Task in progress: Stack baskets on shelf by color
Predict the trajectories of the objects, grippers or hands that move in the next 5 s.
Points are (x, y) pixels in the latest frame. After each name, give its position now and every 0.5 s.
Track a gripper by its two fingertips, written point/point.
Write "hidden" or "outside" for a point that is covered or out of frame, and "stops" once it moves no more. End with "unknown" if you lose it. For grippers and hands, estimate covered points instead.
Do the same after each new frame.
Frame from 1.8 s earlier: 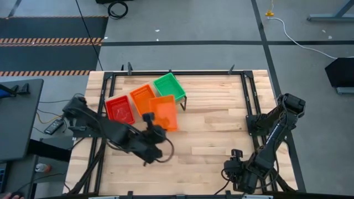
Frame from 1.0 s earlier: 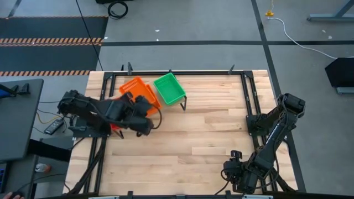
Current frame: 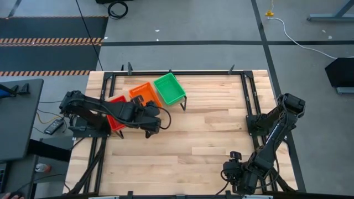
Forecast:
robot's left gripper: (152, 112)/(152, 113) (151, 107)/(154, 112) (156, 107)/(159, 113) (169, 134)/(170, 139) (174, 152)/(174, 155) (150, 141)/(150, 141) (132, 148)/(132, 148) (128, 135)/(128, 135) (124, 127)/(124, 127) (128, 125)/(128, 125) (130, 126)/(130, 126)
robot's right gripper: (227, 181)/(226, 171) (225, 180)/(224, 170) (220, 173)/(219, 163) (210, 158)/(211, 149) (208, 157)/(209, 149) (224, 144)/(225, 137) (231, 133)/(233, 127) (233, 128)/(234, 128) (234, 120)/(234, 120) (235, 113)/(235, 112) (235, 114)/(235, 113)

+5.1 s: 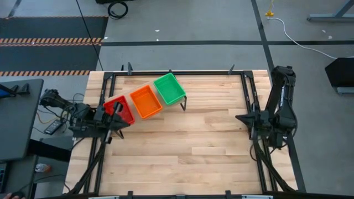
robot's left gripper: (130, 125)/(130, 125) (129, 123)/(129, 123) (129, 124)/(129, 124) (129, 125)/(129, 126) (132, 125)/(132, 125) (133, 124)/(133, 124) (130, 129)/(130, 129) (116, 125)/(116, 125) (118, 134)/(117, 134) (117, 140)/(116, 141) (118, 136)/(117, 136)
robot's right gripper: (236, 116)/(236, 116) (237, 123)/(237, 123) (233, 126)/(233, 126) (217, 130)/(217, 130) (218, 124)/(218, 124) stops

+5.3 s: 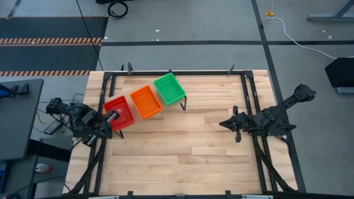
robot's left gripper: (111, 138)/(111, 138) (117, 136)/(117, 137) (119, 132)/(119, 133) (119, 131)/(119, 132) (123, 125)/(122, 125) stops

